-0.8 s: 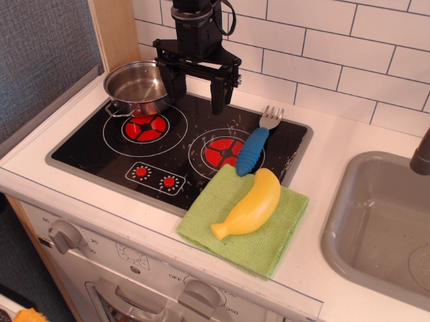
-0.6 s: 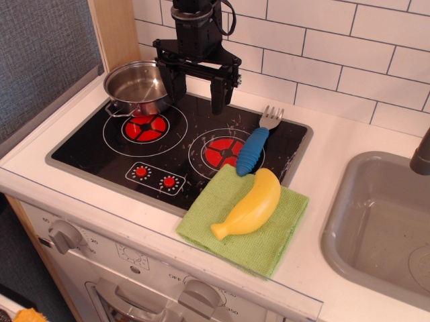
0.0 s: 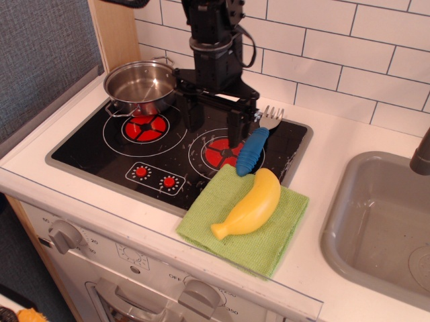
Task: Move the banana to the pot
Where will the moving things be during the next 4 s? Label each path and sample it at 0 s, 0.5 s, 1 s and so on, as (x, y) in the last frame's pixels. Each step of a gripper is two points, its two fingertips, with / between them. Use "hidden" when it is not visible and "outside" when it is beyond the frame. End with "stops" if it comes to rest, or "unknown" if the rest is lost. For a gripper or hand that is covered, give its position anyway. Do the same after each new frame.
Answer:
yellow toy banana: (253, 208) (253, 208) (254, 208) (253, 200) (224, 128) (180, 75) (151, 80) (151, 84) (150, 85)
black robot gripper: (192, 132)/(235, 147) (213, 166)/(258, 191) (227, 193)/(264, 217) (235, 203)/(266, 224) (209, 133)/(241, 145) (168, 83)/(197, 88) (137, 78)/(170, 81) (138, 78)/(181, 85) (155, 87)/(197, 97)

